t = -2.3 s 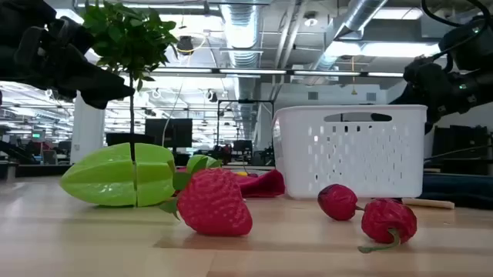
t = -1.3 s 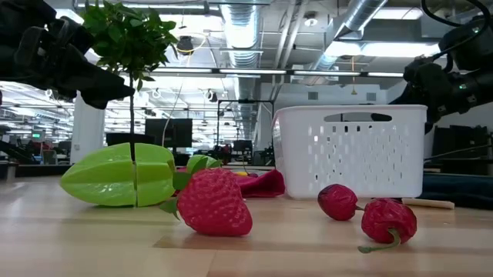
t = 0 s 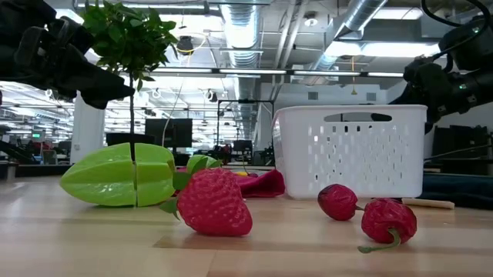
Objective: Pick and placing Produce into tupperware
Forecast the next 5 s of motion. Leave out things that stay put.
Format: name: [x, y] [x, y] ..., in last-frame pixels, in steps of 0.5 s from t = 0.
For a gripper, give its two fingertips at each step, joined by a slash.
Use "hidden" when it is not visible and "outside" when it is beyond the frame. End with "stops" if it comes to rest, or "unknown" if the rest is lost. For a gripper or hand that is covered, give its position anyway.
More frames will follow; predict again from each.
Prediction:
robot's left gripper: [133, 93]/[123, 85] [134, 90]/[125, 78] [138, 78]/[132, 64] [137, 34]/[130, 18] [137, 35]/[134, 21] [135, 23]/[127, 6] stops
robot's right gripper: [371, 119]/[371, 127] [371, 120]/[370, 126] [367, 110]/[368, 120] [378, 73]/[368, 89] outside/[374, 21] [402, 96]/[395, 107] [486, 111]/[481, 115] outside outside outside outside

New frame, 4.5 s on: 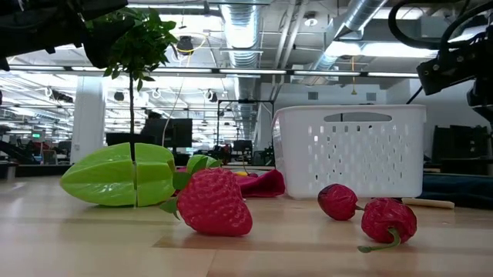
small pink fruit: hidden hidden hidden hidden hidden hidden [491, 182] [491, 182] [490, 177] [462, 150] [408, 120]
robot's right gripper: outside outside outside outside outside outside outside outside outside [474, 160]/[467, 157] [406, 123]/[405, 121]

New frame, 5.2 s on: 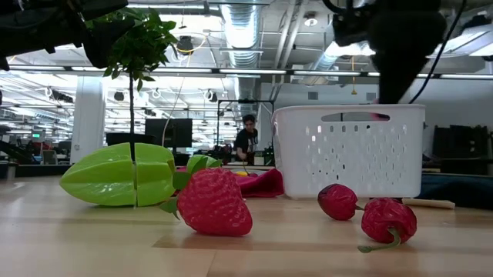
white plastic basket: [348, 152] [348, 152] [348, 152] [357, 151] [393, 151] [393, 151] [393, 151] [386, 151] [370, 151] [363, 152] [363, 152]
small pink fruit: [383, 110] [354, 104] hidden hidden hidden hidden hidden hidden hidden hidden hidden
dark teal cloth with tag: [456, 191] [456, 191] [456, 191] [459, 191] [471, 193] [471, 193] [471, 193] [467, 193] [455, 192] [450, 192] [450, 192]
robot's right gripper: [380, 118]/[380, 117] [350, 111]/[351, 113] [344, 103]/[345, 112] [433, 99]/[420, 113] [485, 76]/[461, 99] [424, 104]/[417, 107] [472, 100]/[472, 100] [491, 130]/[491, 130] [437, 131]/[437, 131] outside outside

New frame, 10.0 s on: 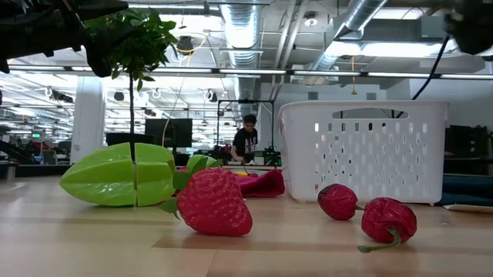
white plastic basket: [363, 152] [344, 151] [319, 151] [313, 152] [319, 152] [327, 152] stops
small red pepper: hidden [465, 125] [424, 105] [356, 100] [336, 119] hidden [305, 182] stops
red cloth: [246, 184] [240, 182] [226, 181] stops
robot's right gripper: outside [430, 129]/[431, 129] [395, 112]/[395, 112] [332, 96]/[332, 96] [330, 132]/[330, 132] [345, 145]/[345, 145] [311, 137]/[316, 138] [307, 117]/[314, 119] [361, 13]/[364, 22] outside outside

